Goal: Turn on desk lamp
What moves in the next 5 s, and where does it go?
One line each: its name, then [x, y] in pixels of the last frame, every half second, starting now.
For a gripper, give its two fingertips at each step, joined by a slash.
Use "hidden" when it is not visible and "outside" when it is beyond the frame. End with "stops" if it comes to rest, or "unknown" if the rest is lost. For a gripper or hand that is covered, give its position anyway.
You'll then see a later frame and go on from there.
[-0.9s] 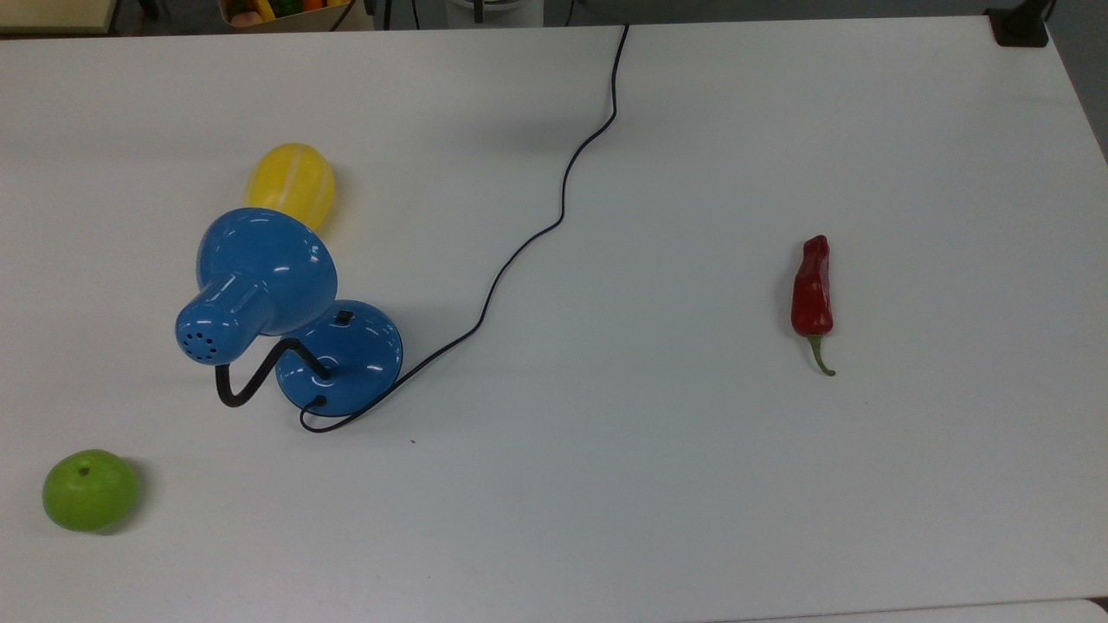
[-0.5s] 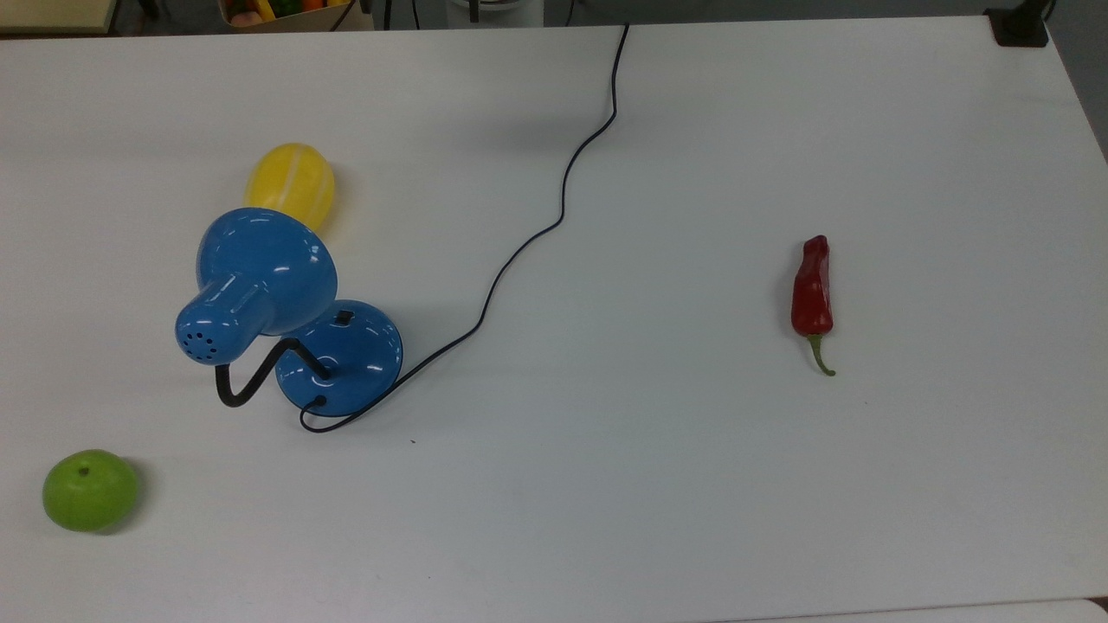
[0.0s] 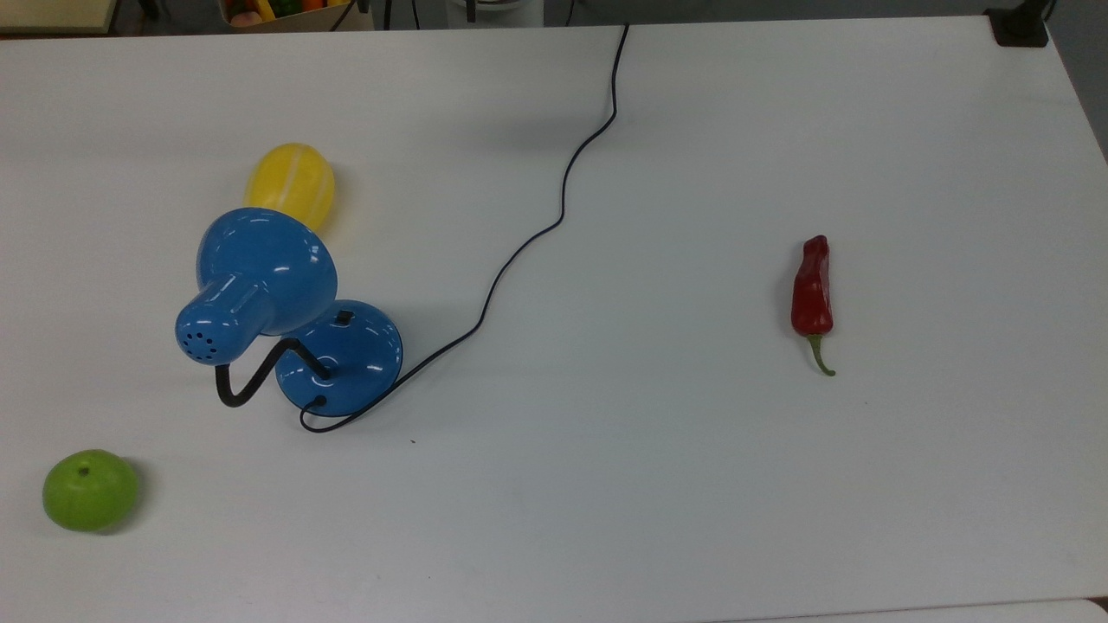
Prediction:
gripper: [372, 9]/[466, 16] [382, 14]/[459, 20] [421, 25]/[422, 25] [403, 75]/[404, 75] [389, 173]/[390, 174] [388, 245]/[388, 245] [357, 297]/[357, 298] [340, 313]/[341, 314] [338, 320]/[339, 320] stops

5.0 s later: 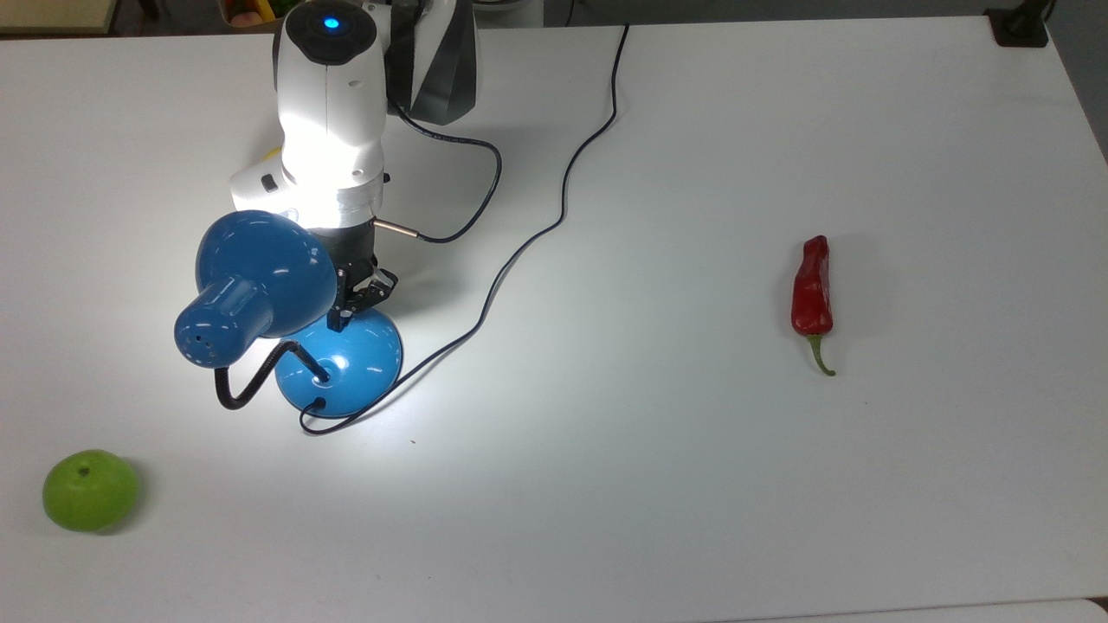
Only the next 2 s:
gripper: [339, 328]/[340, 329] [338, 325]/[339, 326] [398, 248]/[398, 248] [480, 145]/[481, 145] [443, 39]/[449, 39]

